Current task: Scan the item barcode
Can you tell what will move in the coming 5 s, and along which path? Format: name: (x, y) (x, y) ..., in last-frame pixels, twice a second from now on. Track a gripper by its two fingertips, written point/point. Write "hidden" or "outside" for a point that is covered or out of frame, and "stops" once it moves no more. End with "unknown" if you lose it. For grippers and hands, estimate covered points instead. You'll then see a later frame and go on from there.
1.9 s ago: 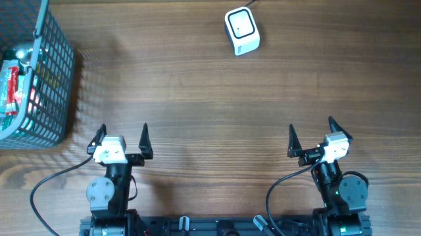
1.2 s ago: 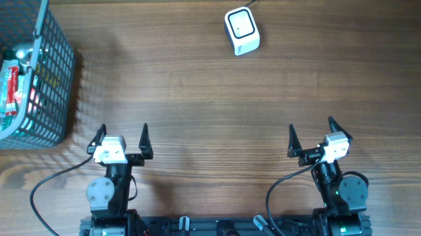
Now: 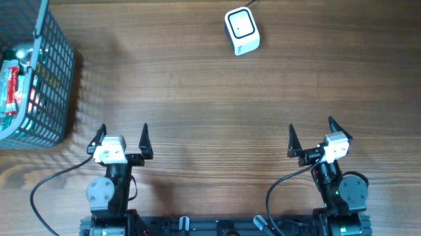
robot's left gripper: (108, 125)/(143, 125) (108, 125)/(143, 125) (108, 125)/(143, 125) (108, 125)/(143, 125) (108, 125)/(143, 125) (108, 125)/(143, 125) (107, 124)/(143, 124) (78, 117)/(123, 117) (13, 131)/(80, 129) (22, 61)/(83, 55) outside/(47, 25)

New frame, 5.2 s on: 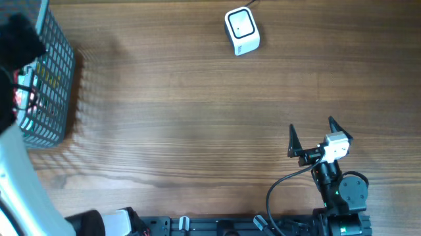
robot's left gripper: outside/(14, 29) outside outside outside outside outside/(11, 65) (13, 107)/(38, 83) (26, 114)/(50, 93) (34, 111)/(51, 97) (32, 105)/(43, 95) outside

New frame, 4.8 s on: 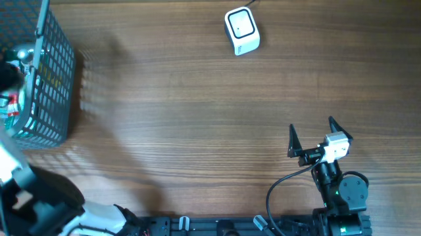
pink tissue pack: hidden hidden (150, 59) (188, 77) (230, 103) (241, 114) stops
robot's left gripper: outside/(7, 68) outside (102, 47)/(122, 45) (182, 81)/(198, 82) (225, 103)/(241, 105) (235, 108)/(250, 110) (232, 114)/(255, 117) (230, 110)/(261, 114) (196, 47)/(234, 46) outside outside

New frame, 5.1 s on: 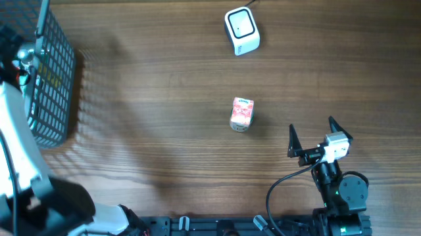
yellow bottle: (39, 69) (39, 69) (39, 69) (41, 68) (38, 65) (27, 61) (20, 67) (48, 102) (52, 109) stops
robot's left gripper: outside (13, 67)/(32, 43) (27, 63)/(38, 49) (37, 70)/(46, 59) (29, 72)/(35, 63) (7, 59)/(14, 50) outside (11, 17)/(29, 7) outside outside/(5, 70) (8, 102)/(36, 89)

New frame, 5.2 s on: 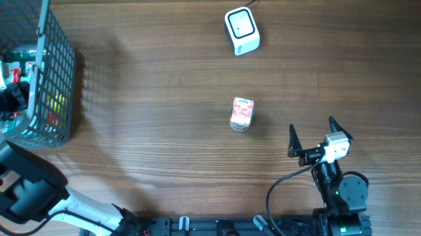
yellow bottle: (52, 109) (52, 109) (50, 110) (48, 112) (42, 104) (33, 93) hidden (33, 71) (47, 77) stops
robot's left gripper: (18, 105)/(40, 96) (43, 112)/(63, 108) (47, 114)/(63, 111) (46, 113)/(59, 109) (47, 113)/(58, 109) outside/(15, 79) outside outside outside (4, 84)/(22, 74) (31, 97)/(43, 92)

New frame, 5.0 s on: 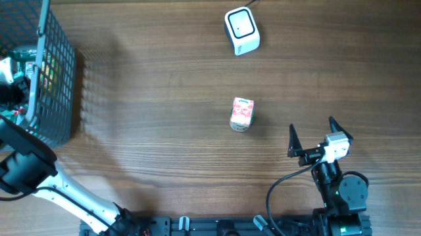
yellow bottle: (47, 77) (46, 77) (45, 76) (37, 68) (1, 34) hidden hidden (101, 49) (154, 89) (182, 113) (189, 128)
robot's left gripper: (31, 97)/(43, 92) (43, 101)/(56, 97) (47, 100)/(51, 98) (48, 95)/(49, 94) outside/(1, 55) outside (14, 40)/(16, 39) (108, 73)/(110, 73) (141, 114)/(143, 114) (175, 119)/(177, 118) (182, 130)/(184, 130)

